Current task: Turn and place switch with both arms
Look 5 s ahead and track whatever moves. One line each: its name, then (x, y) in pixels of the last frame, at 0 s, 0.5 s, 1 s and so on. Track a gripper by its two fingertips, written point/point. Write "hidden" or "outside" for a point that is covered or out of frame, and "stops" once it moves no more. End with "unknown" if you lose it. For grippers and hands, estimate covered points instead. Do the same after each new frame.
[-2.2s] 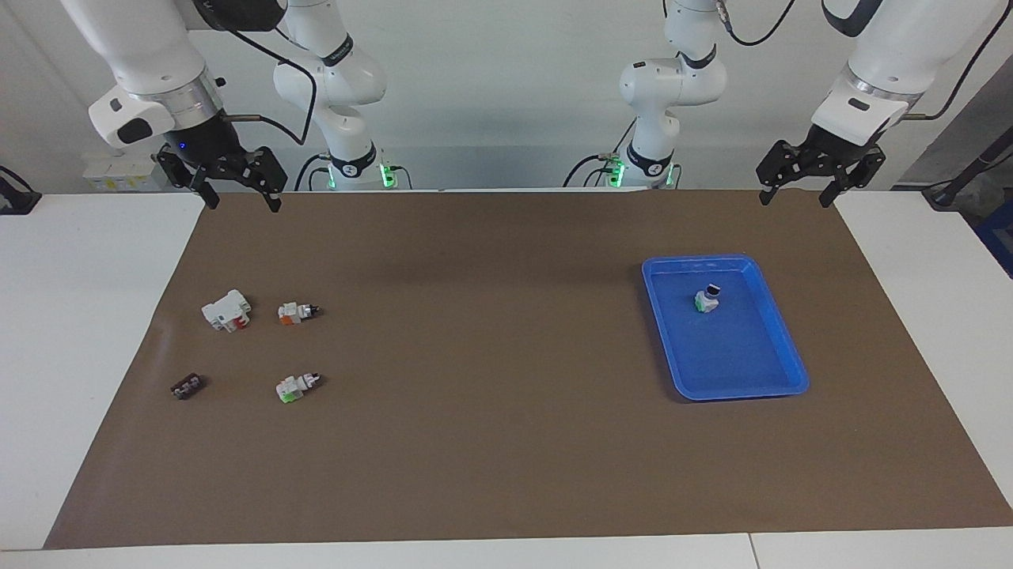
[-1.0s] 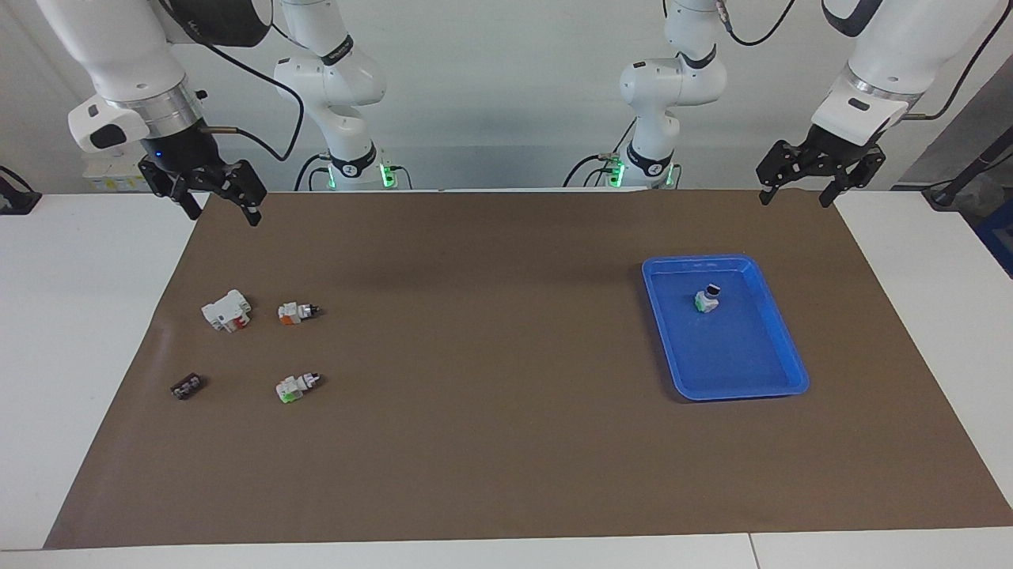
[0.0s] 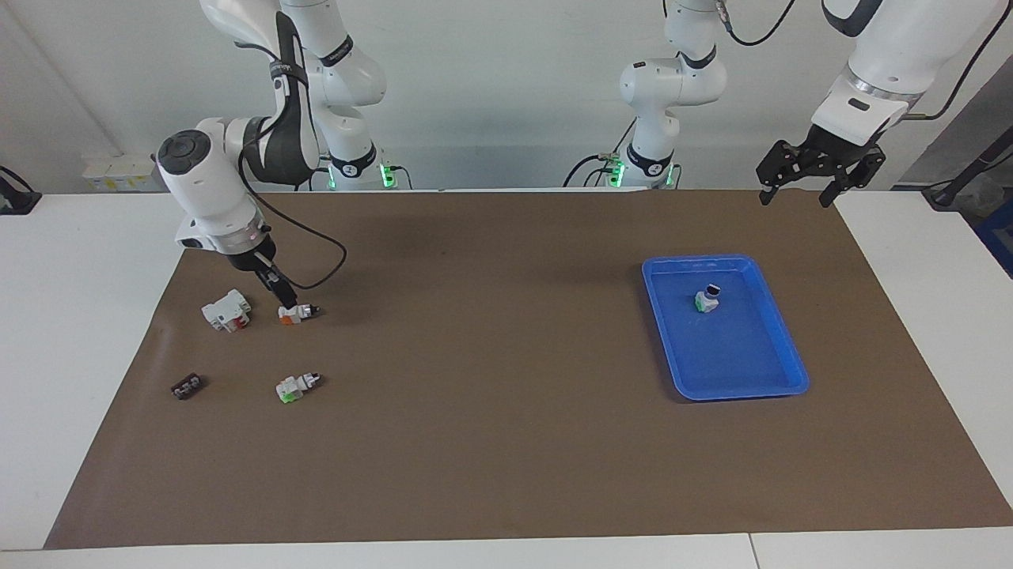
white rotary switch with orange base: (296, 313) (296, 313) (296, 313) (297, 312) (312, 307) (331, 293) (398, 264) (476, 237) (534, 220) (573, 216) (595, 219)
robot's right gripper: (267, 280)/(291, 306) (268, 299)/(281, 328) (286, 298)/(294, 329) (291, 307)/(297, 330) (308, 312)/(311, 324) (328, 298)/(329, 311) (404, 267)/(404, 283) (464, 241)/(463, 258) (537, 222)/(539, 235) (578, 222)/(580, 234) (588, 228)/(590, 240)

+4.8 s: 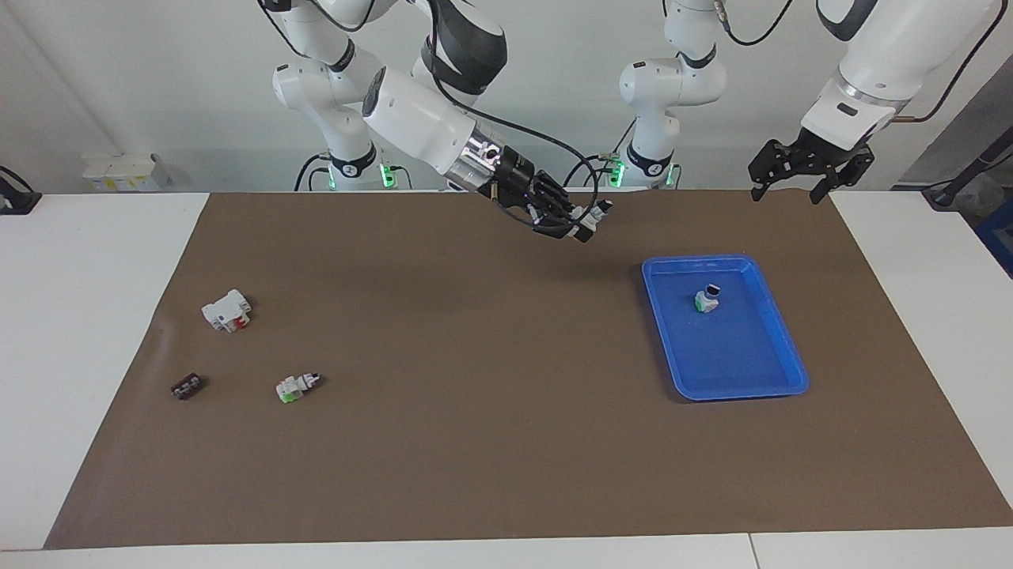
robot's left gripper: (759, 196)/(814, 197) (754, 190)/(810, 193) (749, 192)/(805, 195) (719, 189)/(767, 198) (677, 181)/(714, 192) (638, 190)/(667, 195) (620, 209)/(632, 203) (623, 218)/(627, 207) (618, 216)/(615, 200) (616, 213)/(612, 200) (619, 221)/(614, 209)

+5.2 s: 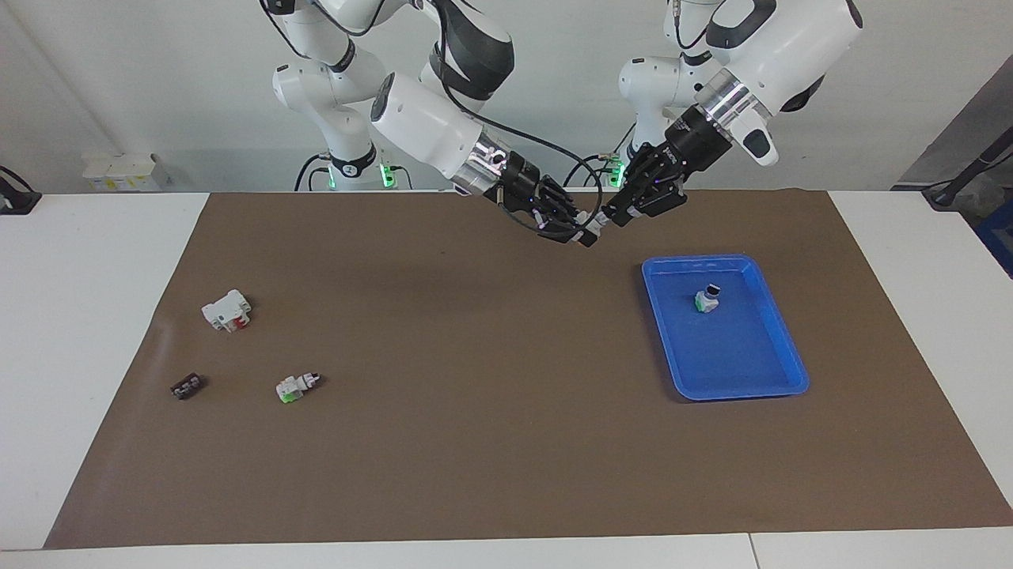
white rotary switch with orange base: (597, 221) (596, 223) (596, 223) (597, 223) (597, 223) (597, 223) (598, 222) (601, 221) (605, 220) (617, 227) (646, 249)
robot's left gripper: (618, 222)/(613, 210) (612, 217)/(609, 210) (612, 214)/(611, 211) (611, 214)/(613, 213) (611, 213)/(614, 214) (610, 212)/(614, 215) (609, 210)/(614, 215) (611, 207)/(615, 212) (615, 203)/(619, 208) (629, 207)/(632, 212) (659, 227)/(663, 231)
robot's right gripper: (591, 229)/(593, 241) (590, 231)/(592, 243) (590, 230)/(592, 242) (591, 230)/(593, 242) (592, 230)/(594, 242) (592, 231)/(594, 242) (593, 231)/(595, 243) (595, 229)/(598, 240) (599, 225)/(602, 237) (593, 214)/(598, 234) (553, 215)/(561, 238)

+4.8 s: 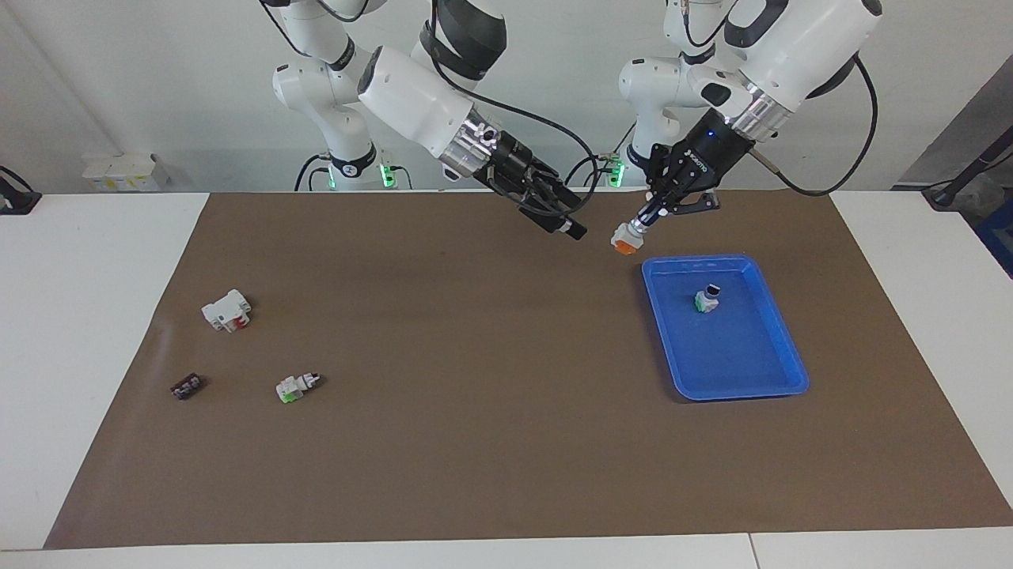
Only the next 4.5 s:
white rotary switch with orange base: (630, 236) (666, 266) (685, 294) (684, 302) stops
robot's left gripper: (643, 216)/(647, 220) (679, 246)/(683, 249) (692, 282)/(696, 286) (689, 291)/(693, 295) (684, 282)/(702, 300) (690, 259)/(730, 285) (712, 225)/(763, 238) (774, 207)/(833, 217) (786, 206)/(845, 213) (777, 197)/(834, 204)
robot's right gripper: (579, 205)/(584, 233) (490, 235)/(507, 253) (377, 243)/(420, 255) (288, 231)/(343, 237) (219, 213)/(274, 220) stops

